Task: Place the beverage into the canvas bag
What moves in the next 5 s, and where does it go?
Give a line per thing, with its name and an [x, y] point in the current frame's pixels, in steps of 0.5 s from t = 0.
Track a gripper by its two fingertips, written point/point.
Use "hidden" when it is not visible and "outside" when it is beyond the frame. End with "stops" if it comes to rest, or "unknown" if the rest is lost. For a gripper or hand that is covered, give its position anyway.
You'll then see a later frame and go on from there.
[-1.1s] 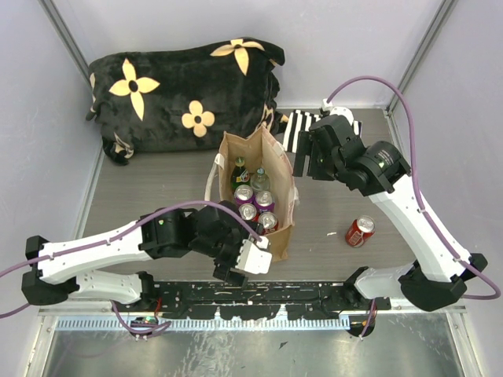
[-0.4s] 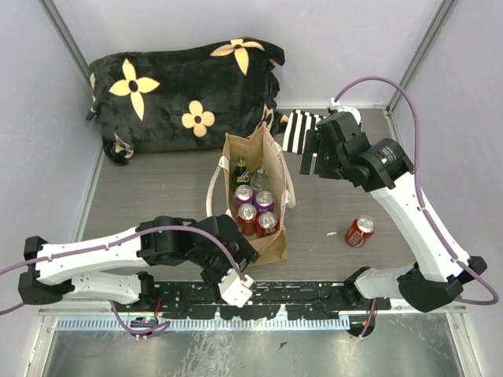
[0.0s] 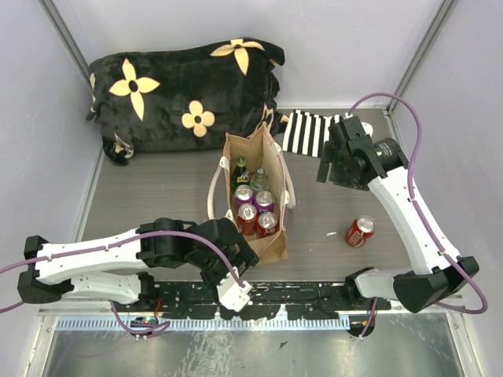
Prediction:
red soda can: [360, 231] [360, 231] [360, 231] [359, 231] [360, 221] [353, 176] [314, 134] [251, 165] [249, 213] [251, 226] [251, 230]
robot's left gripper: [254, 255]/[231, 280] [252, 253]/[231, 278] [251, 253]/[230, 278] [252, 252]/[231, 277] [252, 248]/[232, 273] [255, 224]/[240, 254] [241, 208]/[236, 244] [190, 179]/[210, 199] [198, 183]/[219, 192] [203, 184]/[224, 188] [195, 187]/[218, 190]
robot's right gripper: [325, 180]/[352, 186] [353, 204]/[380, 214] [349, 219]/[375, 230] [346, 225]/[371, 237] [348, 229]/[368, 239] [354, 174]/[374, 186] [301, 126]/[322, 133] [244, 171]/[267, 168] [239, 220]/[262, 209] [244, 239]/[265, 228] [242, 245]/[263, 233]

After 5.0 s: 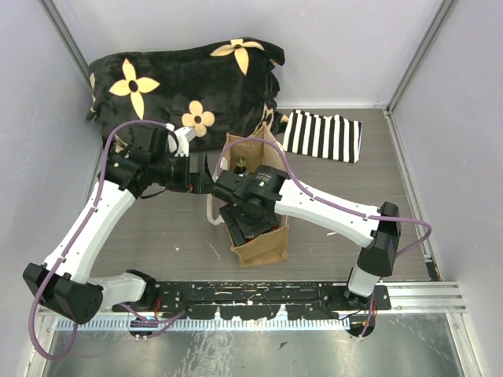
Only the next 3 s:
robot's left gripper: [194, 187]/[217, 189] [191, 188]/[215, 189] [190, 188]/[214, 190] [188, 190]/[211, 193] [186, 189]/[209, 194] [186, 193]/[209, 198] [187, 194]/[209, 199]
robot's right gripper: [242, 246]/[263, 234] [242, 252]/[262, 241] [244, 256]/[264, 245] [246, 251]/[265, 241] [245, 240]/[266, 232] [240, 233]/[268, 223] [231, 206]/[261, 199]

